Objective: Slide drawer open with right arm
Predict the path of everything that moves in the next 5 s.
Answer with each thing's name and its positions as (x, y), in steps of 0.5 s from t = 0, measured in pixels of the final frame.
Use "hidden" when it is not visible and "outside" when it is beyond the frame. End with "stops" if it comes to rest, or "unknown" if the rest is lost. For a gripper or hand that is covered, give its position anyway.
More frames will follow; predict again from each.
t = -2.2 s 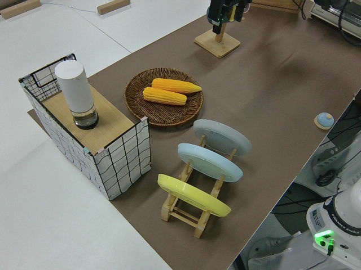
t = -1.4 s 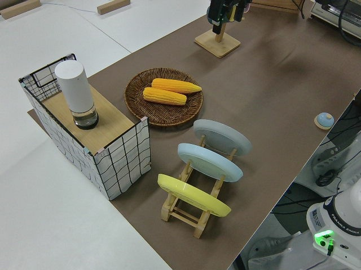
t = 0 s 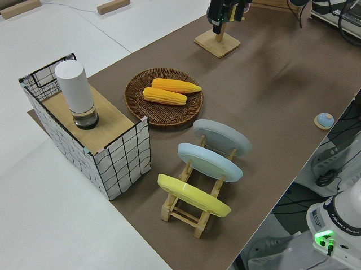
wooden drawer: hidden hidden hidden hidden (288, 1) (290, 2) (294, 2) stops

